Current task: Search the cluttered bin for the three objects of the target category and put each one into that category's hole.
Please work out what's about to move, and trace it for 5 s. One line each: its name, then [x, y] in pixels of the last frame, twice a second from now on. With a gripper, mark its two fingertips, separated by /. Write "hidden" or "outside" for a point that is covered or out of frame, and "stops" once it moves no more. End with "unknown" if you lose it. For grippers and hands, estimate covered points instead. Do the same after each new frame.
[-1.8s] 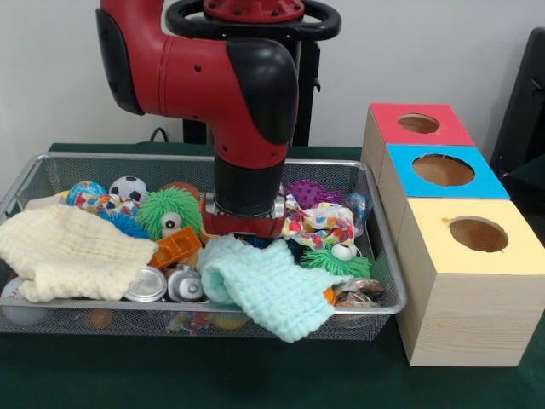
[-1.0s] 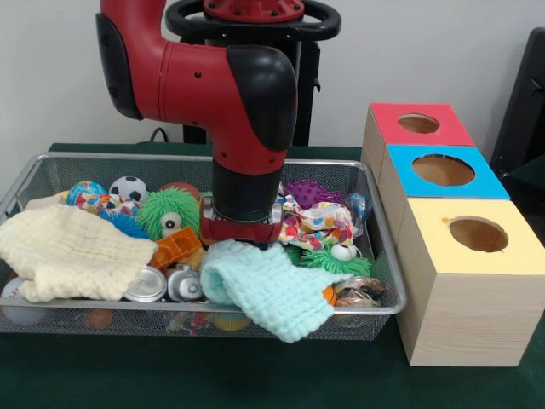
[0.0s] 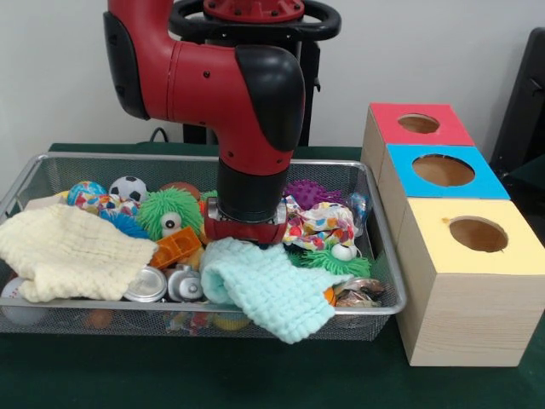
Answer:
multicolored spiky caterpillar toy: hidden hidden hidden hidden hidden hidden [254, 251] [254, 247] [254, 242] [254, 238] [256, 234]
toy hamburger: [216, 237] [216, 237] [216, 235] [217, 233] [218, 230] [218, 228] [219, 225] [220, 223] [220, 221] stops
gripper: [238, 276]/[238, 276] [238, 274]/[238, 274] [235, 271]/[235, 271] [239, 267]/[239, 267] [237, 260]/[237, 260] [235, 251]/[235, 251] [239, 248]/[239, 248] [240, 244]/[240, 244] [243, 236]/[243, 236] [243, 230]/[243, 230] [245, 223]/[245, 223]

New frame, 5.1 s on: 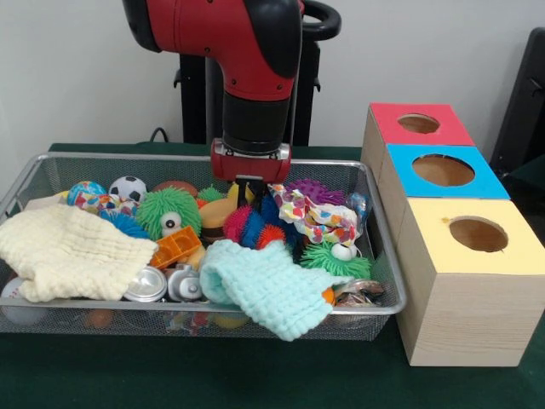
multicolored spiky caterpillar toy: [256, 233] [258, 230] [258, 228] [257, 226] [255, 220] [255, 214] [252, 210] [250, 203] [251, 194] [252, 188] [256, 183]
gripper: [245, 221]/[245, 221] [248, 217]/[248, 217] [249, 216]/[249, 216] [246, 213]/[246, 213] [243, 208]/[243, 208] [245, 196]/[245, 196] [243, 190]/[243, 190] [246, 183]/[246, 183] [249, 172]/[249, 172] [246, 167]/[246, 167] [251, 161]/[251, 161]

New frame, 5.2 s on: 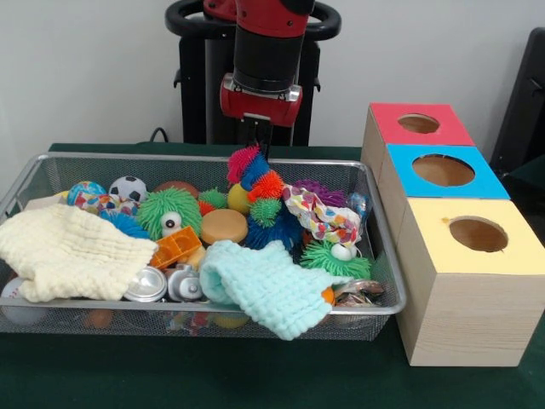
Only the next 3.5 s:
multicolored spiky caterpillar toy: [258, 182] [257, 180] [262, 174] [269, 168] [271, 166] [271, 165] [270, 164] [266, 168]
gripper: [252, 162]/[252, 162] [251, 159]/[251, 159] [257, 153]/[257, 153] [259, 147]/[259, 147] [260, 145]/[260, 145] [260, 144]/[260, 144] [259, 144]/[259, 144] [255, 148]/[255, 148]

